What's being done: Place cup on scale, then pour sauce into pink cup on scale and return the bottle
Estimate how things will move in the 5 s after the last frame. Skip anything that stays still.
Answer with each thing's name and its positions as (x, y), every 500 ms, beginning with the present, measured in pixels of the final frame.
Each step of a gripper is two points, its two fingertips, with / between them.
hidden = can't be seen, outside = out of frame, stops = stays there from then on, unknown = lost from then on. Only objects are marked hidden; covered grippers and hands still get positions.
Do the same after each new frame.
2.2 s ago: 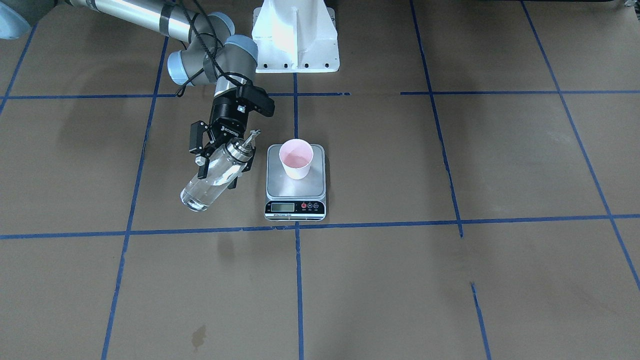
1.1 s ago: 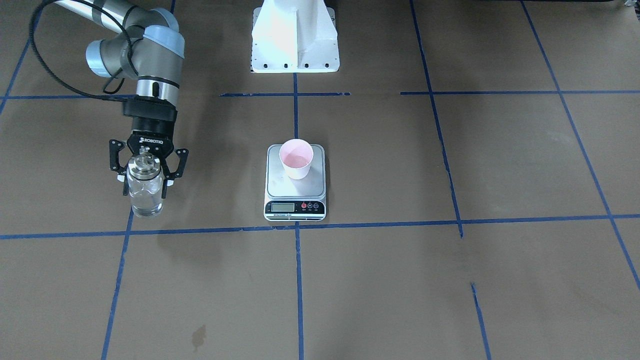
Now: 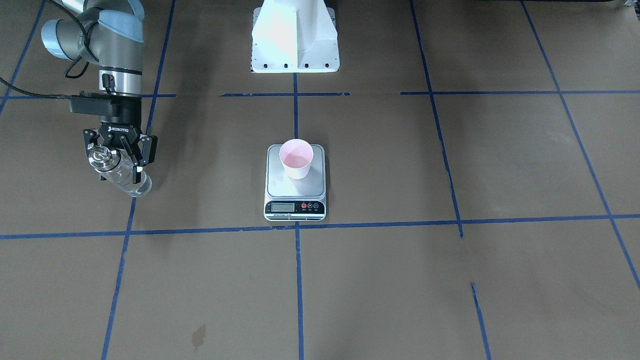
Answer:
robot's right gripper: (134, 184)/(106, 180) (130, 187)/(103, 184) (131, 188)/(103, 184) (130, 189)/(103, 185) (130, 189)/(103, 185) (136, 187)/(97, 181) (134, 186)/(95, 180) (135, 180)/(96, 174) (148, 156)/(109, 149) (154, 111)/(114, 103) (133, 85)/(85, 75)

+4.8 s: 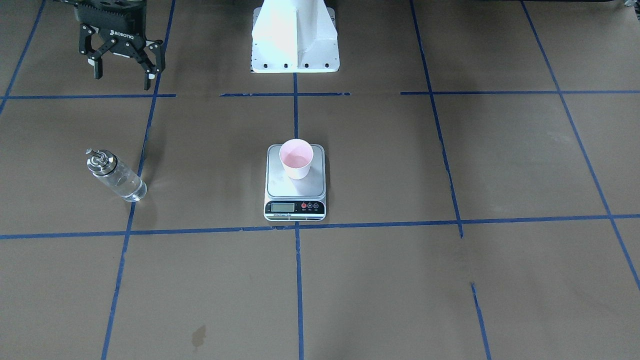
robot's right gripper: (145, 89)/(100, 79) (100, 90)/(45, 81) (23, 116)/outside outside outside outside outside outside outside stops

